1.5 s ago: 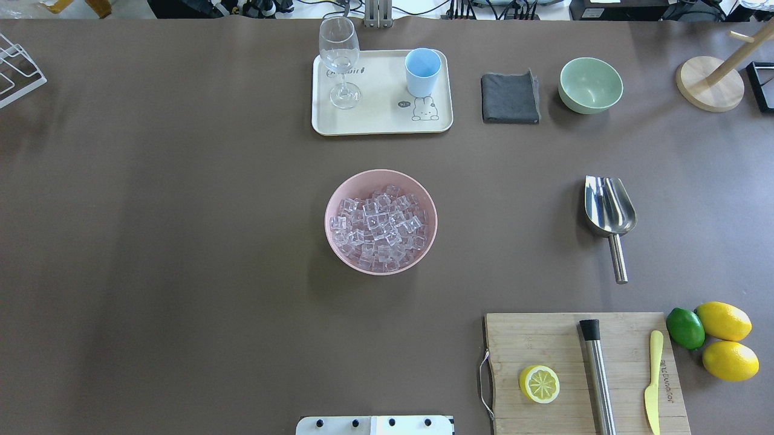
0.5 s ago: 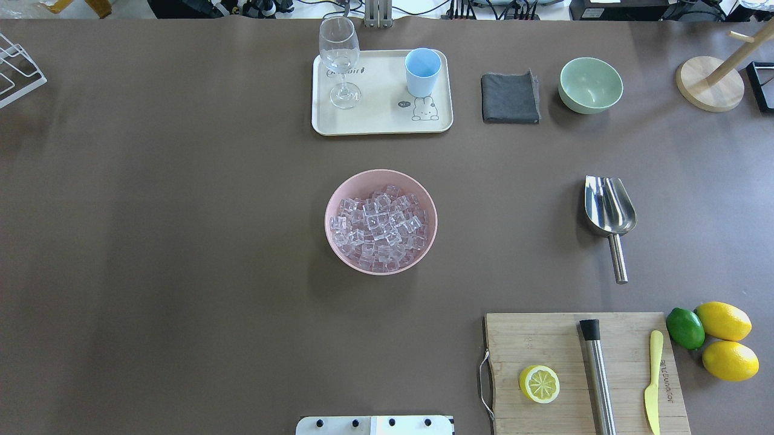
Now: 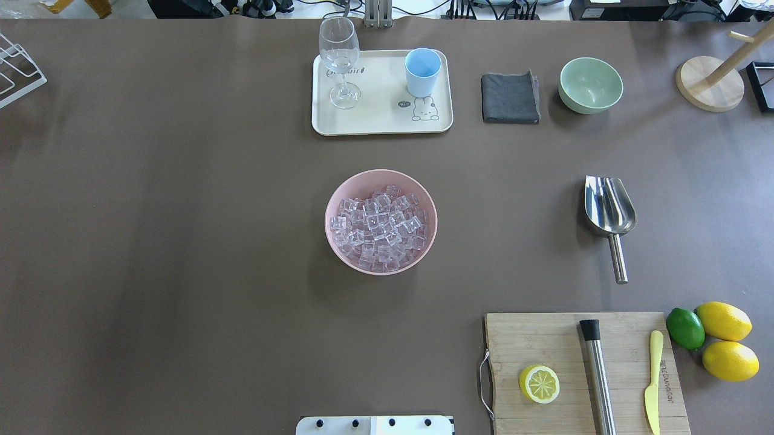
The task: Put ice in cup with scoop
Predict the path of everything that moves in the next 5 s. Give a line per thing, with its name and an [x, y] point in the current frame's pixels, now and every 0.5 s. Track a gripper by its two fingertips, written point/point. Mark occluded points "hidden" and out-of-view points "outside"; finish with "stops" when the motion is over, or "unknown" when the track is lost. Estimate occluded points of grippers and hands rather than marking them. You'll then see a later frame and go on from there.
metal scoop: [611, 217] [611, 217] [611, 217] [611, 217] [611, 217] [611, 217] [611, 217] [613, 216] [615, 214] [616, 206] [604, 176]
robot's left gripper: outside outside [44, 164]/[67, 190] [159, 179]/[172, 211] [236, 195]/[247, 232] [287, 197]/[294, 238] [316, 203]/[322, 245] [327, 204]/[331, 245] [331, 204]/[335, 245] [337, 204]/[340, 244] [340, 207]/[342, 247]
robot's right gripper: outside [753, 176]/outside [656, 203]/[701, 211] [594, 231]/[638, 243] [579, 258]/[624, 267] [583, 273]/[622, 279] [599, 269]/[638, 276] [602, 265]/[627, 269] [604, 264]/[615, 265] [608, 248]/[618, 250] [617, 224]/[628, 221]

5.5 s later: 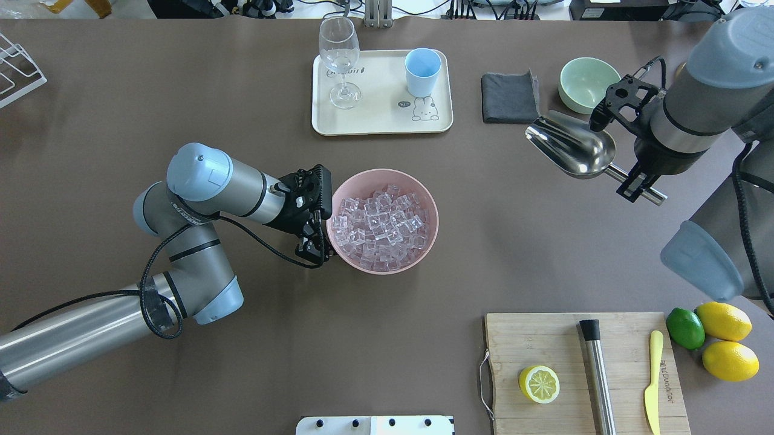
metal scoop: [584, 151] [561, 165] [539, 181] [500, 189] [473, 195] [460, 197] [448, 198] [440, 199] [434, 201] [430, 202] [427, 204]
robot's right gripper: [627, 195]/[634, 186] [621, 184]/[622, 172] [611, 191]/[610, 179] [565, 187]/[563, 176] [545, 189]/[544, 179] [532, 189]/[531, 179] [521, 187]/[521, 177] [511, 188]/[512, 179] [502, 191]/[503, 181] [492, 191]/[493, 181] [485, 196]/[486, 186]

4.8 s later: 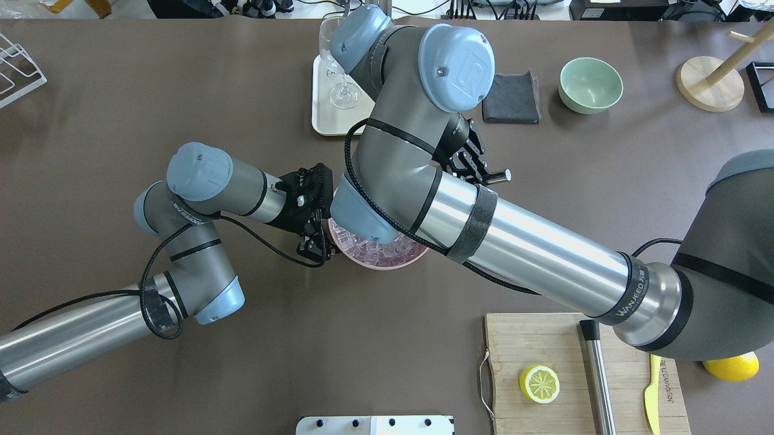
metal scoop: [427, 203] [428, 205] [438, 204] [436, 205] [433, 205] [434, 207] [440, 206] stops
robot's right gripper: [487, 194]/[488, 184] [483, 199]/[485, 189] [492, 205]/[494, 195] [494, 208]/[495, 197] [486, 214]/[487, 203] [488, 216]/[489, 206] [498, 214]/[499, 204] [499, 205]/[500, 195] [498, 196]/[499, 186] [517, 198]/[518, 187] [511, 208]/[512, 198]

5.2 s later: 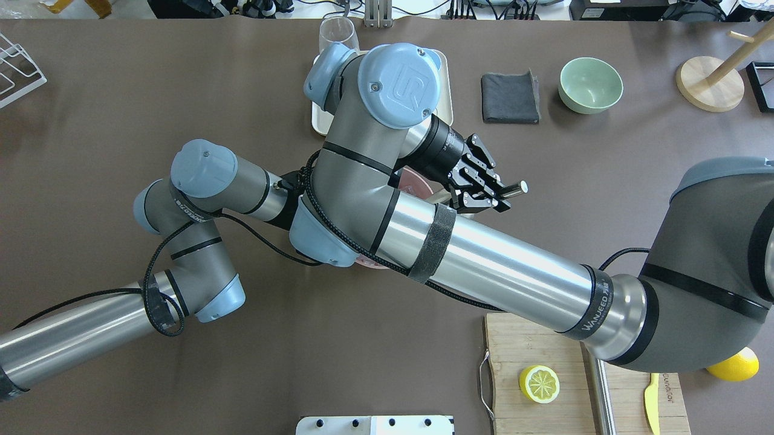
metal scoop: [439, 205] [427, 205] [421, 203] [415, 201] [410, 198] [410, 197] [410, 196] [411, 193] [416, 192] [425, 176] [446, 125]
pink bowl of ice cubes: [382, 216] [380, 215] [381, 209] [381, 203] [382, 197] [381, 193] stops
clear ice cube: hidden hidden hidden hidden hidden hidden [376, 187] [378, 183] [381, 179] [389, 160] [411, 100]
robot's left gripper: [341, 205]/[344, 245] [341, 206]/[344, 246] [341, 206]/[344, 246] [341, 206]/[344, 246] [341, 206]/[344, 246] [341, 206]/[343, 246] [334, 201]/[335, 241] [326, 190]/[324, 230] [326, 187]/[322, 227] [316, 176]/[312, 216] [309, 165]/[304, 204]
robot's right gripper: [507, 209]/[507, 199] [489, 208]/[490, 198] [468, 212]/[470, 202] [465, 216]/[468, 206] [457, 216]/[461, 206] [453, 217]/[457, 207] [459, 220]/[463, 210] [464, 217]/[468, 207] [464, 216]/[469, 206] [470, 212]/[475, 203] [474, 166]/[482, 159]

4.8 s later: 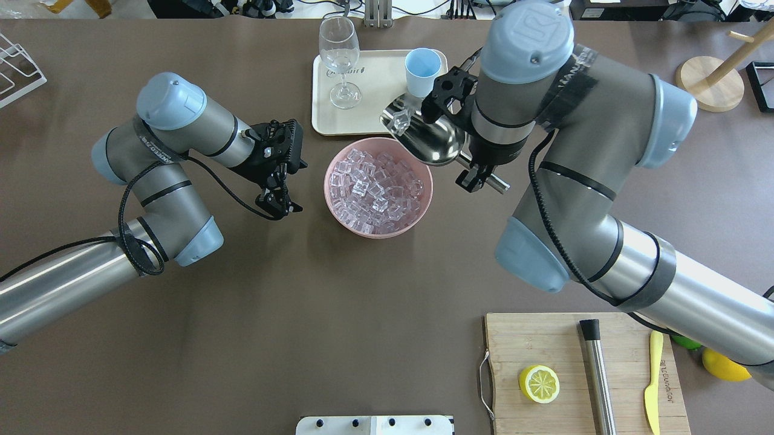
metal scoop: [438, 140] [458, 101] [478, 86] [498, 83] [503, 74] [499, 73] [492, 68] [486, 65] [482, 64] [485, 60] [513, 47]
clear ice cube: [400, 121] [428, 68] [449, 55] [467, 60] [468, 59] hidden hidden [451, 58] [447, 57] hidden hidden
robot's left gripper: [309, 167]/[305, 207] [304, 159]/[299, 198] [238, 120]/[238, 159] [90, 81]/[106, 117] outside outside outside outside outside outside outside
robot's right gripper: [476, 186]/[483, 177] [480, 148]/[489, 141] [526, 157]/[535, 152] [538, 141]/[547, 137] [518, 120]/[527, 115] [521, 112]/[530, 106] [518, 101]/[527, 95] [512, 92]/[521, 86] [513, 88]/[522, 82] [512, 85]/[521, 78] [545, 72]/[554, 66]

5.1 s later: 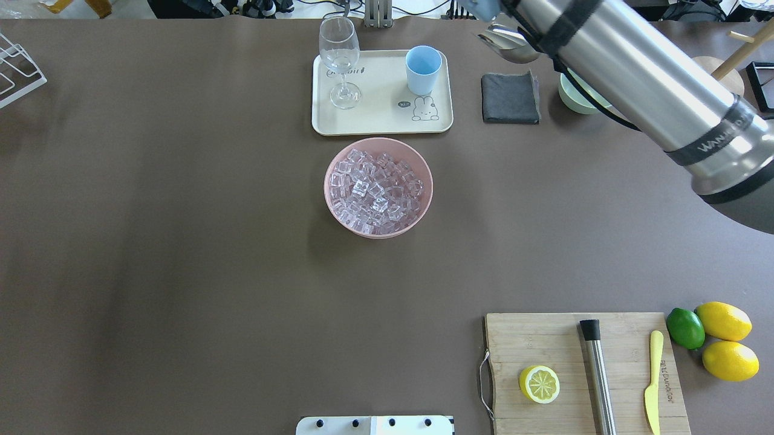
metal scoop: [524, 46] [603, 77] [657, 119] [647, 165] [617, 198] [606, 212] stops
robot's right gripper: [556, 73]/[565, 66] [630, 109]/[642, 104] [680, 176]/[693, 174] [650, 218]/[662, 218] [616, 253]/[627, 253] [611, 264]/[621, 264] [604, 267]/[615, 266] [591, 261]/[620, 261] [612, 207]/[661, 209] [740, 125]/outside outside

